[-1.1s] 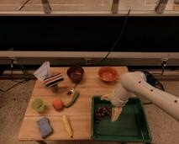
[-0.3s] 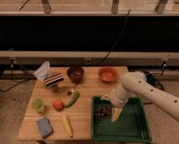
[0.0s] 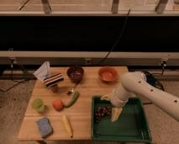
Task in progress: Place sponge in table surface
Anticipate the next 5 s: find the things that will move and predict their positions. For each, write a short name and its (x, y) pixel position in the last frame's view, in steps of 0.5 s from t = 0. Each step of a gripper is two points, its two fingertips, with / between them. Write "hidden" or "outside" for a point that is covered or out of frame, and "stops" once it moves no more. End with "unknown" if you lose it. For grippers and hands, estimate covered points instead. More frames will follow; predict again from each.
robot's right gripper: (111, 121)/(101, 102) (111, 121)/(101, 102) (111, 121)/(101, 102) (109, 118)/(97, 100) (90, 113)/(76, 98) (72, 113)/(54, 102) (64, 114)/(45, 106) (65, 114)/(44, 108) (55, 115)/(33, 113) (51, 120)/(28, 121) (52, 124)/(30, 127)

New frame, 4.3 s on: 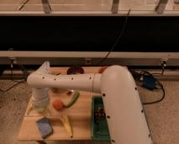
blue sponge: (45, 127) (45, 127) (45, 127) (45, 127) (46, 129) (46, 126) (49, 116) (49, 112) (48, 114) (47, 118) (47, 123)
robot's right gripper: (51, 118)/(28, 118) (51, 123)/(29, 125) (53, 125)/(31, 129) (55, 126)/(33, 129) (50, 127)/(39, 129) (45, 124)/(43, 124) (48, 115)/(46, 115) (48, 110)/(46, 110) (47, 111)/(45, 111) (46, 116)/(45, 117) (47, 122)/(43, 122)

